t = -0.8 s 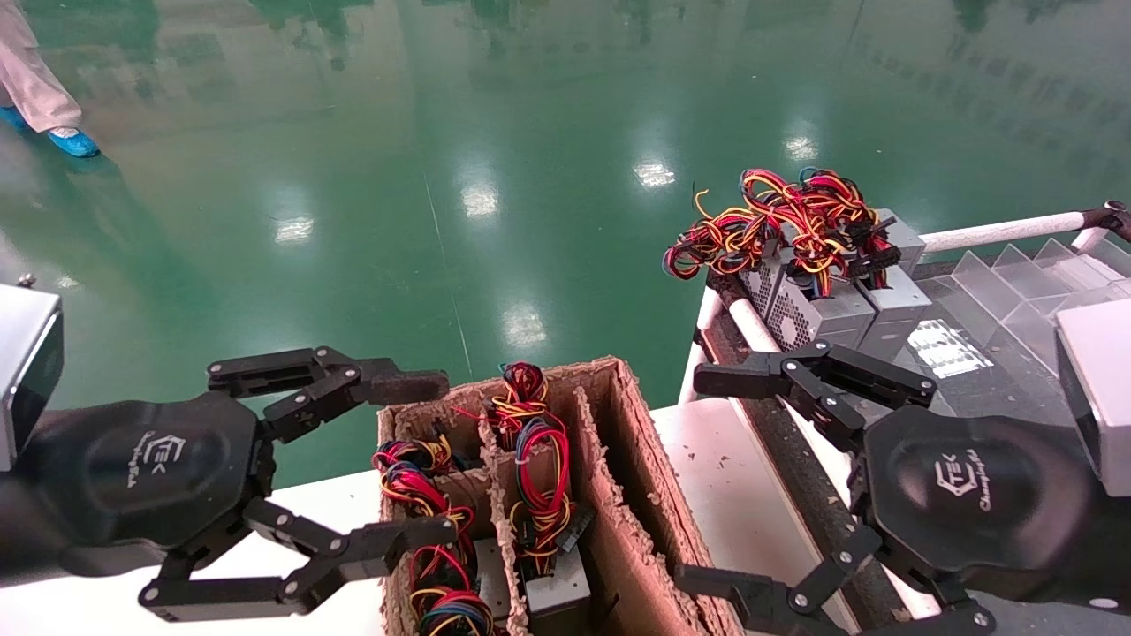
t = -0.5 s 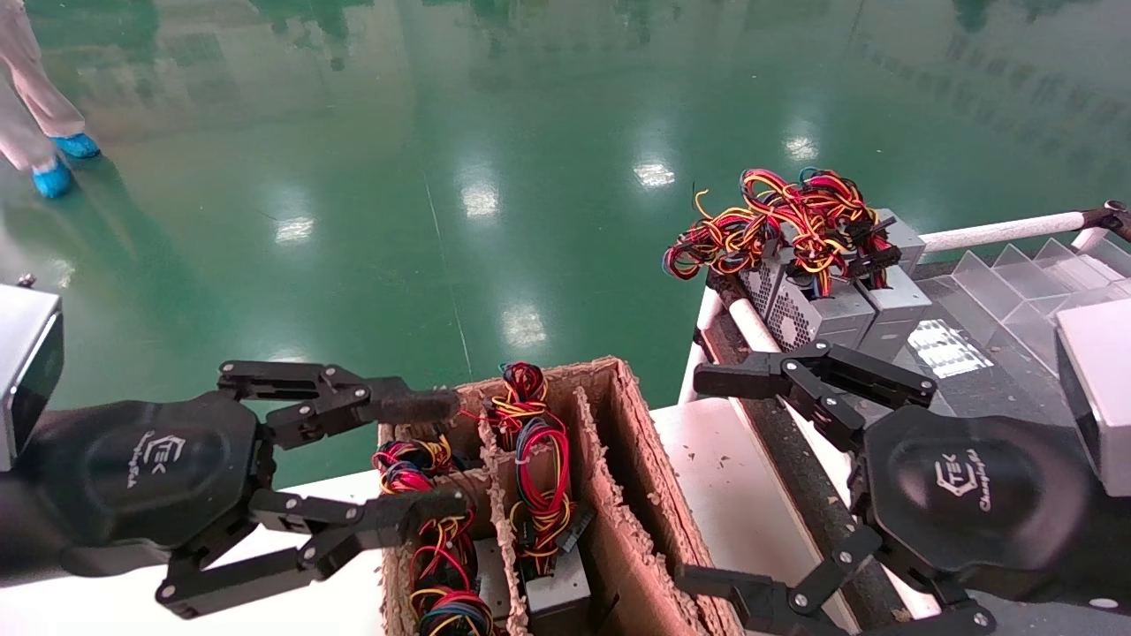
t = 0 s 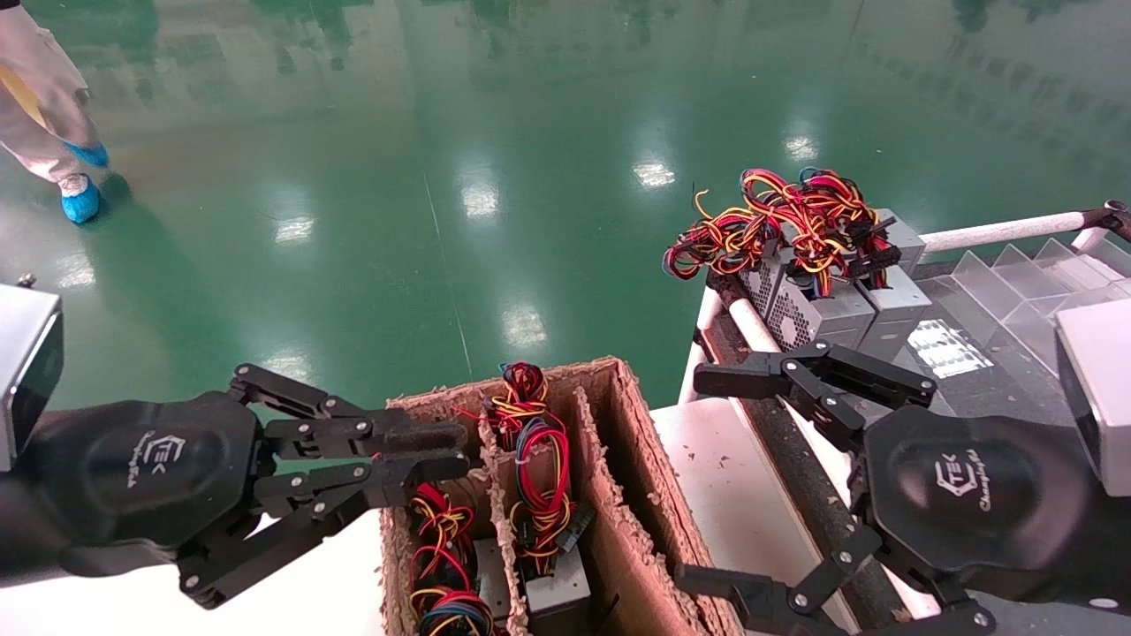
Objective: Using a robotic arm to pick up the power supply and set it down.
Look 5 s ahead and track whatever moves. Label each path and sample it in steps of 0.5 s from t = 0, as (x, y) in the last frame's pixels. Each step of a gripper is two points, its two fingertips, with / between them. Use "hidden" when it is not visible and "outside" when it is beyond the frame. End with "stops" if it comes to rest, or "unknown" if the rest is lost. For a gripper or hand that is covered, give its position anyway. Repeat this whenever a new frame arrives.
grey power supply with cable bundle: (550, 539) (550, 539) (550, 539) (550, 539) (550, 539) (550, 539) (548, 541) (547, 526) (546, 511) (563, 436) (645, 257)
robot's left gripper: (468, 472)/(466, 429) (469, 456)/(468, 444) (468, 469)/(466, 431) (459, 513)/(453, 397) (442, 549)/(436, 373) (435, 560)/(430, 367) stops
robot's right gripper: (716, 581)/(720, 426) (712, 565)/(719, 420) (639, 484)/(664, 393) (568, 476)/(597, 403) (545, 487)/(572, 422) (543, 485)/(562, 439) (543, 469)/(551, 451) (543, 462)/(545, 457) (537, 423)/(540, 419) (581, 295)/(583, 291) (701, 71)/(704, 67)

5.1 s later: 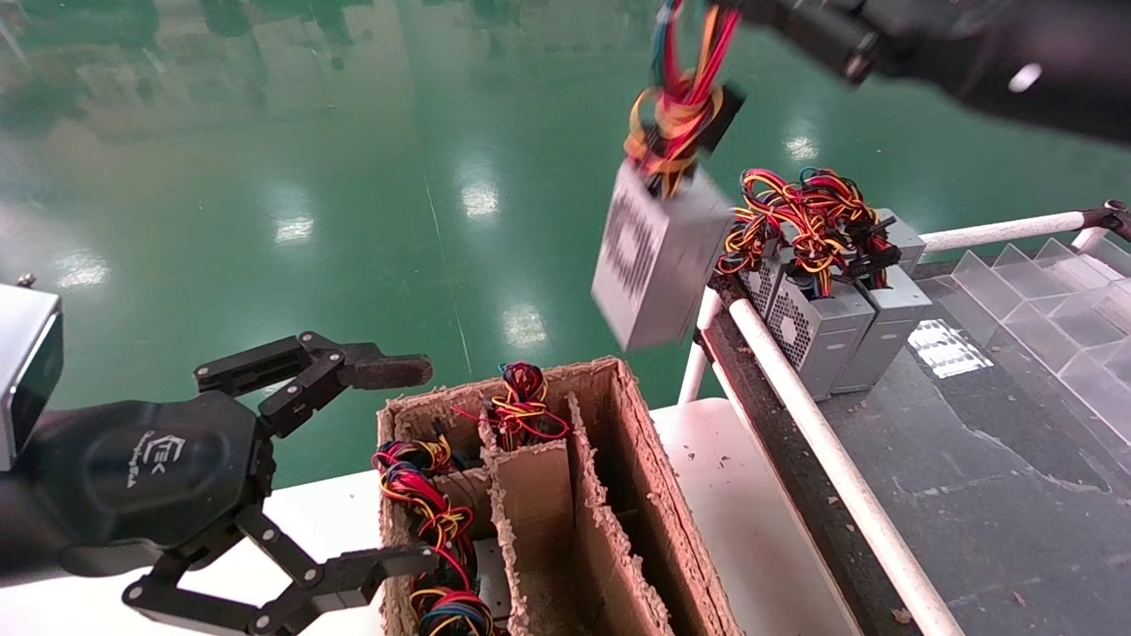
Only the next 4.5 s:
grey power supply with cable bundle: (664, 217) (836, 106) (898, 173) (961, 241) (986, 284) (954, 292) (922, 300) stops
robot's right gripper: (735, 23)/(739, 19) outside outside outside (1048, 141)/(1052, 139) (969, 167)/(972, 165) (959, 188)/(970, 184) (973, 188)/(1006, 176) (994, 146)/(1050, 124) (936, 172)/(991, 131)

